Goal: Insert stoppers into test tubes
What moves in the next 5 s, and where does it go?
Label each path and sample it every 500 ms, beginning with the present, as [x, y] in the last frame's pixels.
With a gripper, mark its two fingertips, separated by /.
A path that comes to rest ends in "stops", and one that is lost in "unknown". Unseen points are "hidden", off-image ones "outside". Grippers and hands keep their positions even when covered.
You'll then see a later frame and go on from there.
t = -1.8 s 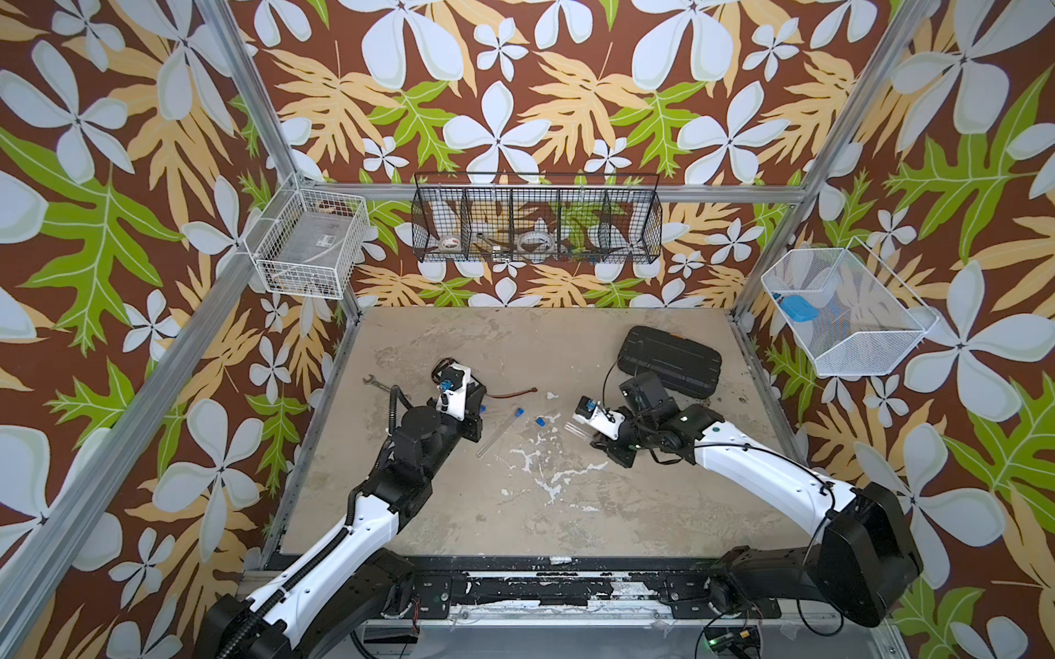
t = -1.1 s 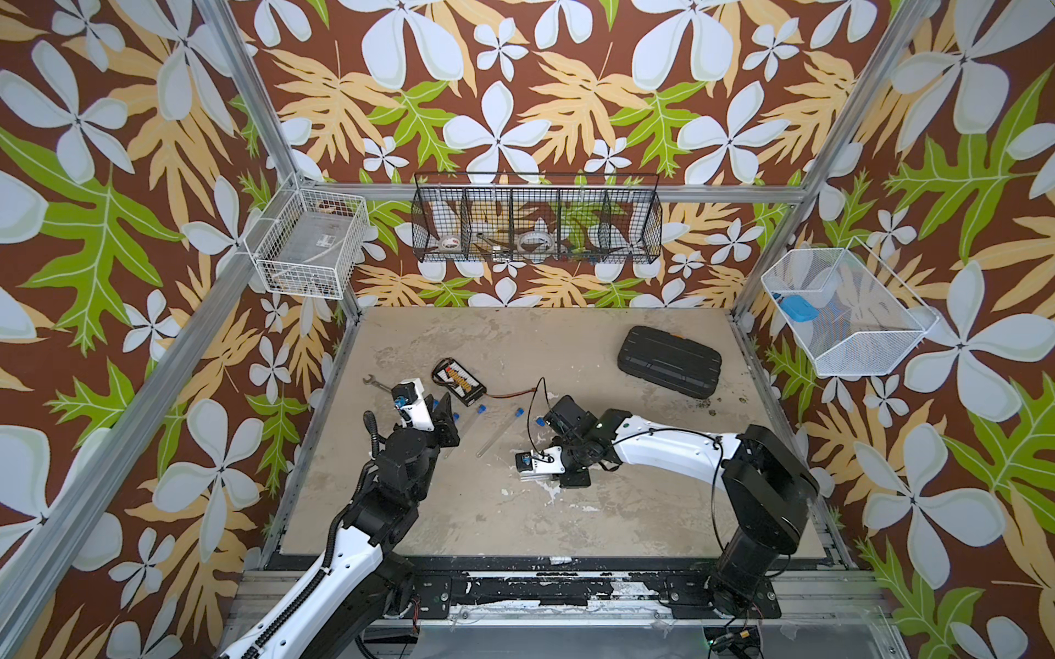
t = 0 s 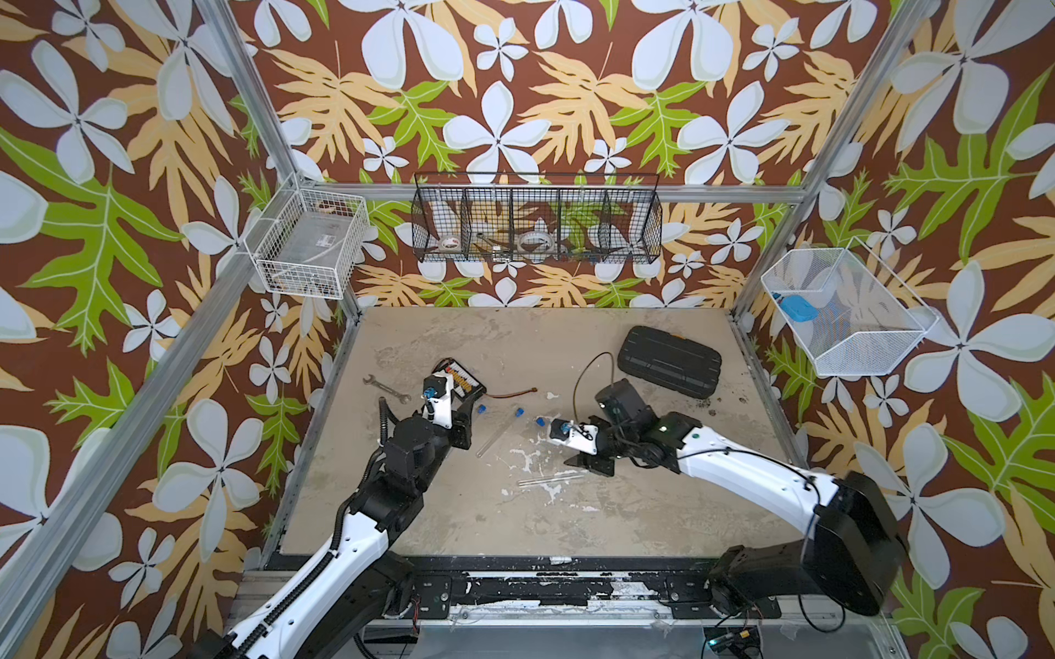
clear test tube: [541, 483] [541, 483] [541, 483] [541, 483] [541, 483] [541, 483] [542, 477] [546, 465] [549, 453] stops
robot's left gripper: [454, 393]/[473, 397] [517, 416]/[531, 432] [553, 460]/[557, 485] [555, 466]/[557, 486] [553, 473]/[555, 488] [555, 477]/[556, 484] [553, 474]/[554, 481] [552, 453]/[555, 461] [558, 443]/[561, 450] stops
robot's right gripper: [566, 463]/[568, 445] [619, 431]/[630, 424] [642, 424]/[655, 423] [644, 428]/[657, 426] [644, 428]/[658, 427] [648, 427]/[661, 426] [653, 421]/[667, 421] [643, 408]/[657, 408] [598, 419]/[609, 419] [578, 433]/[590, 432] [573, 440]/[580, 439]

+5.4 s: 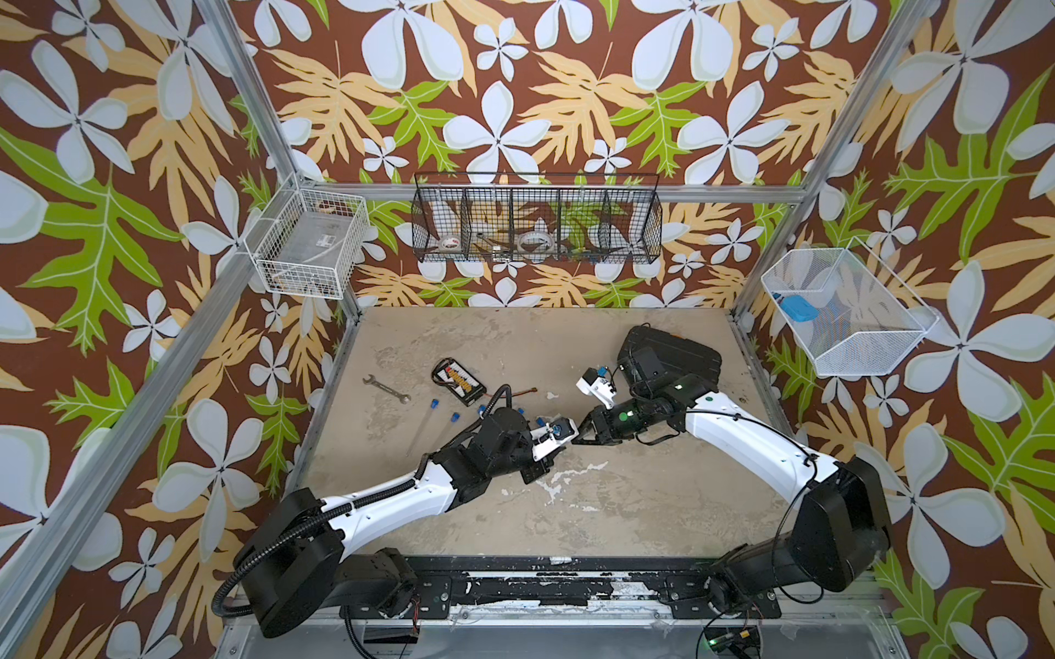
clear test tube: [551, 451] [551, 451] [548, 454] [546, 456] [544, 455] [525, 444] [502, 428] [485, 413] [468, 399] stops
robot's left gripper: [560, 441]/[563, 448] [560, 442]/[563, 449] [553, 440]/[560, 457] [551, 444]/[557, 457] [551, 446]/[554, 453] [540, 440]/[543, 446] [480, 406]/[486, 408] [466, 399]/[473, 399] stops
robot's right gripper: [572, 441]/[576, 441] [572, 442]/[575, 442] [572, 445]/[574, 445] [571, 446]/[573, 447] [569, 445]/[573, 445] [580, 409]/[590, 406] [559, 422]/[573, 415] [535, 416]/[549, 408] [535, 425]/[546, 417] [537, 421]/[542, 417] [568, 407]/[571, 406]

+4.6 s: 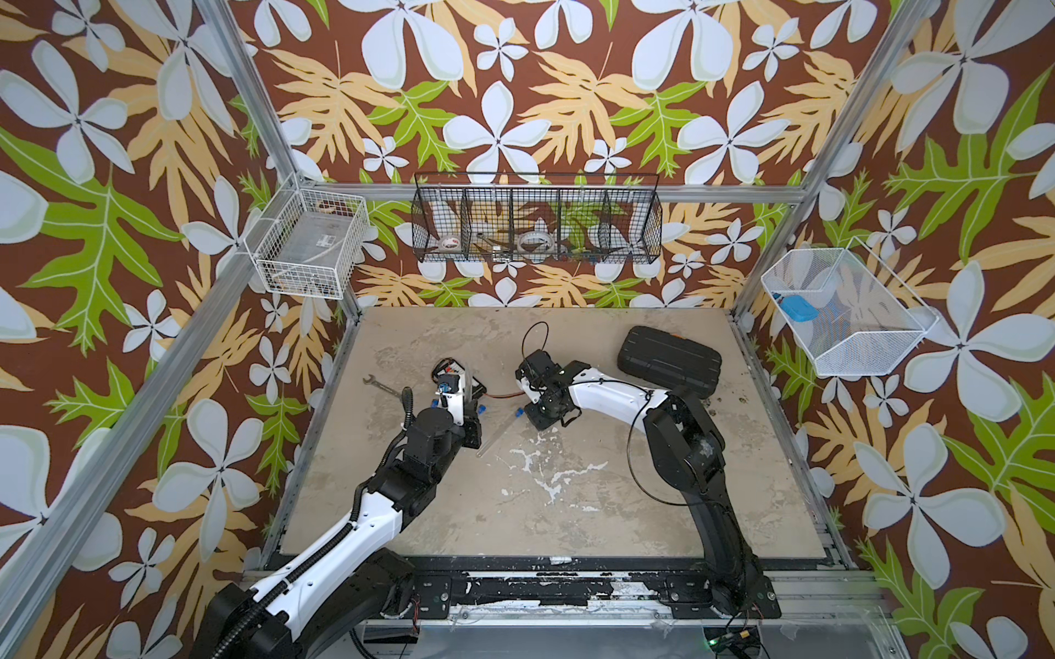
clear test tube: [468, 399] [468, 395] [470, 400] [470, 400] [470, 400] [472, 402] [477, 405] [485, 409] stops
robot's left gripper: [468, 401]/[475, 401] [467, 403]/[474, 404] [469, 408]/[476, 409] [470, 407]/[477, 408] [469, 409]/[476, 410] [469, 409]/[476, 410] [479, 406]/[486, 408] [487, 410]/[493, 412] [492, 408]/[498, 411] stops
robot's right gripper: [538, 420]/[542, 417] [584, 406]/[587, 406] [610, 447]/[613, 450] [607, 463]/[609, 467] [598, 454]/[604, 467] [606, 440]/[614, 458] [638, 385]/[654, 388] [629, 439]/[632, 421] [616, 458]/[612, 441] [606, 468]/[601, 452] [602, 469]/[597, 457]

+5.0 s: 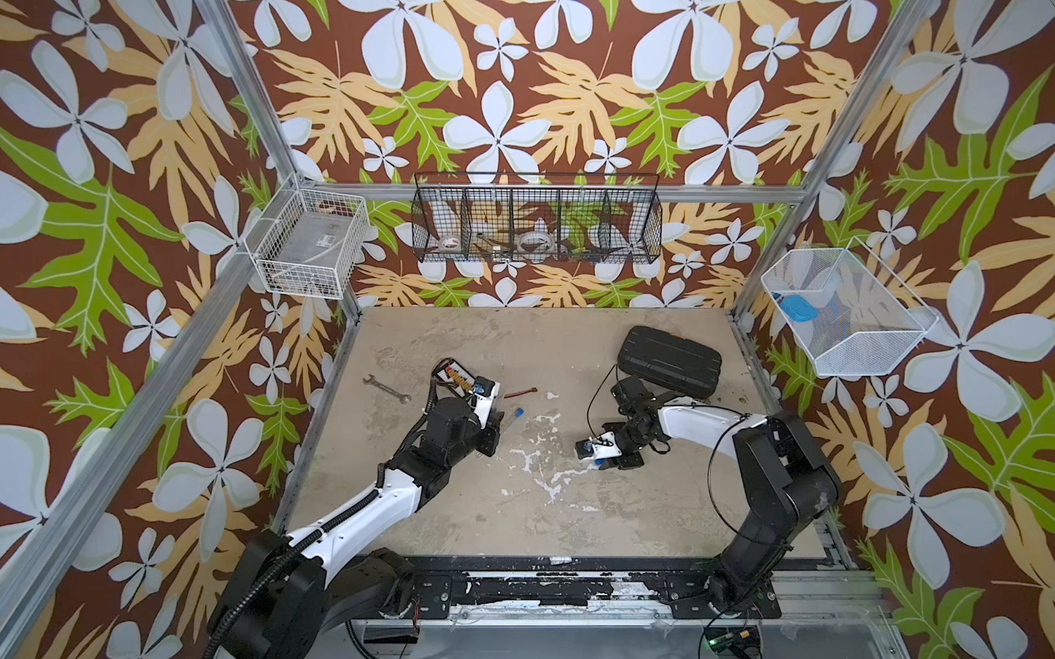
clear test tube: [491, 409] [491, 409] [491, 409] [503, 420] [521, 447] [530, 462] stops
blue stopper: [598, 461] [598, 461] [598, 461] [597, 455] [601, 454] [593, 456] [578, 457] [576, 458] [574, 460] [570, 467] [566, 475]
robot's left gripper: [496, 411]/[502, 414] [496, 411]/[502, 414] [496, 412]/[501, 415] [501, 412]/[507, 416] [524, 437]/[528, 443] [535, 455]/[537, 463] [533, 454]/[534, 461] [532, 452]/[533, 459] [533, 453]/[534, 460] [529, 452]/[529, 460] [529, 460]/[529, 467]
robot's right gripper: [602, 469]/[597, 457] [603, 468]/[600, 457] [603, 467]/[600, 460] [601, 455]/[600, 450] [607, 461]/[607, 458] [595, 459]/[596, 455] [582, 460]/[583, 456] [580, 462]/[581, 458] [577, 462]/[577, 458] [569, 463]/[570, 459] [563, 475]/[564, 471]

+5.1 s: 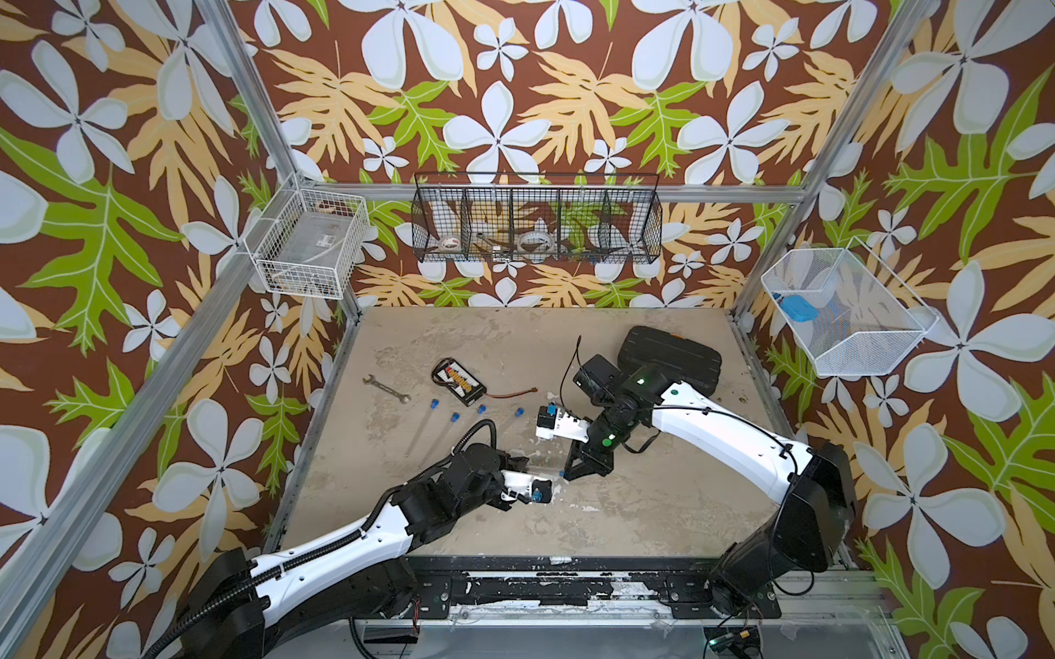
clear test tube: [534, 470] [542, 471] [534, 458] [537, 461] [544, 467] [544, 468] [544, 467] [543, 465] [543, 456] [546, 445] [544, 438]
blue stopper: [565, 476] [575, 481] [564, 460] [567, 455] [575, 462] [574, 464] [574, 464] [572, 463] [571, 448] [569, 431] [560, 423]
robot's left gripper: [529, 461]/[530, 468] [540, 460]/[540, 467] [529, 456]/[530, 464] [537, 461]/[539, 469] [546, 468]/[548, 475] [547, 469]/[549, 477] [545, 470]/[547, 478] [538, 464]/[539, 471] [538, 458]/[540, 465] [539, 454]/[542, 460] [531, 449]/[535, 453]
robot's right gripper: [563, 476]/[564, 473] [551, 457]/[552, 443] [589, 436]/[595, 418] [595, 460]/[596, 438] [584, 475]/[580, 452] [579, 471]/[576, 458] [573, 469]/[572, 462] [568, 467]/[567, 461] [598, 455]/[599, 430] [619, 408]/[636, 396] [621, 404]/[639, 396]

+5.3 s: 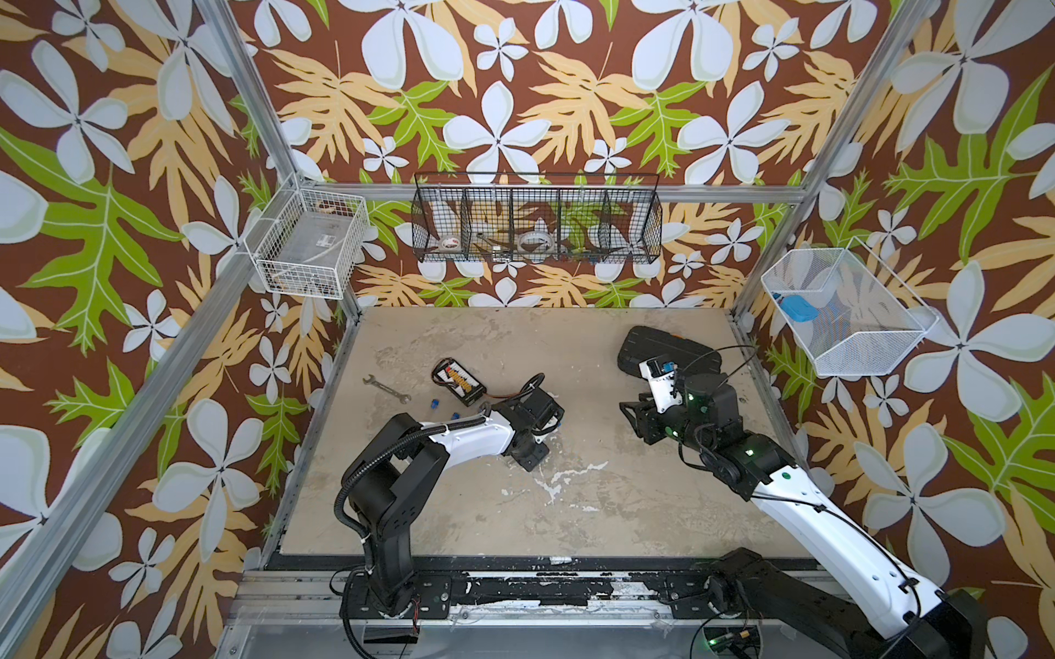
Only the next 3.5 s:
robot's left gripper: [526, 450]/[530, 455] [524, 448]/[530, 455] [518, 440]/[531, 453] [488, 397]/[515, 409] [402, 401]/[438, 397] [399, 406]/[438, 401] [388, 411]/[431, 402] [385, 407]/[428, 397]
robot's right gripper: [621, 405]/[639, 397] [622, 406]/[640, 398] [632, 404]/[653, 396] [688, 405]/[715, 408] [689, 402]/[714, 404] [677, 402]/[712, 403] stops

